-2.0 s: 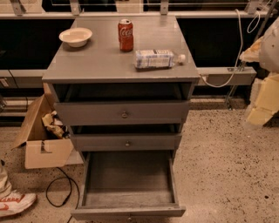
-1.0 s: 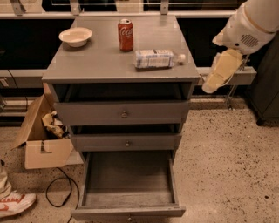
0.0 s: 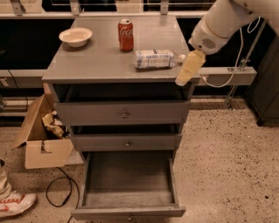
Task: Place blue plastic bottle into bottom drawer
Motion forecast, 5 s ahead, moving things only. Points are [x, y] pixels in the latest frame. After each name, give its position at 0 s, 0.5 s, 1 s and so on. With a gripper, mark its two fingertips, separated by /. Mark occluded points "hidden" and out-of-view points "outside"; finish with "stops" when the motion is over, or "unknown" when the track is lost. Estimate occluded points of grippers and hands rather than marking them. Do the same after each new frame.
clear plastic bottle with blue label: [158, 59] [158, 59] [158, 59] [158, 59] [158, 59] [156, 61] [155, 55] [155, 48] [155, 51] [155, 58] [155, 66]
robot gripper with yellow fingers: [180, 84]/[181, 74] [170, 76]/[172, 67] [160, 73]/[163, 64] [156, 73]/[159, 64] [151, 74]/[154, 64] [149, 71]/[152, 63] [149, 64]/[152, 57] [148, 59]/[151, 51] [147, 62]/[150, 55] [147, 70]/[150, 62] [147, 78]/[150, 69]

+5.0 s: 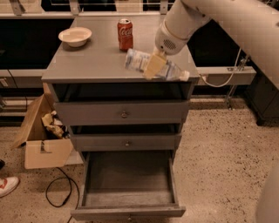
clear plastic bottle with blue label: [155, 66] [154, 88] [153, 106] [152, 122] [151, 138] [147, 152] [145, 156] [144, 158] [141, 165] [138, 171] [137, 173]
robot gripper with yellow fingers: [147, 78]/[150, 69] [145, 99]/[147, 90] [143, 117]/[145, 108] [142, 132]/[144, 123] [142, 146]/[143, 138] [138, 159]/[139, 151] [135, 161]/[136, 154] [134, 163]/[136, 156] [132, 169]/[133, 162] [130, 174]/[131, 168] [129, 176]/[130, 169]

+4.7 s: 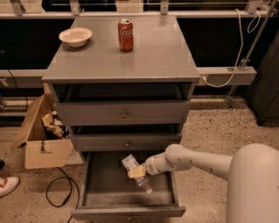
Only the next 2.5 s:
clear plastic bottle with blue label: [137, 173] [137, 174] [138, 176] [138, 178] stops
robot gripper with yellow fingers: [129, 176]/[130, 169] [129, 176]/[131, 170] [130, 177]/[131, 172] [130, 179]/[132, 173] stops

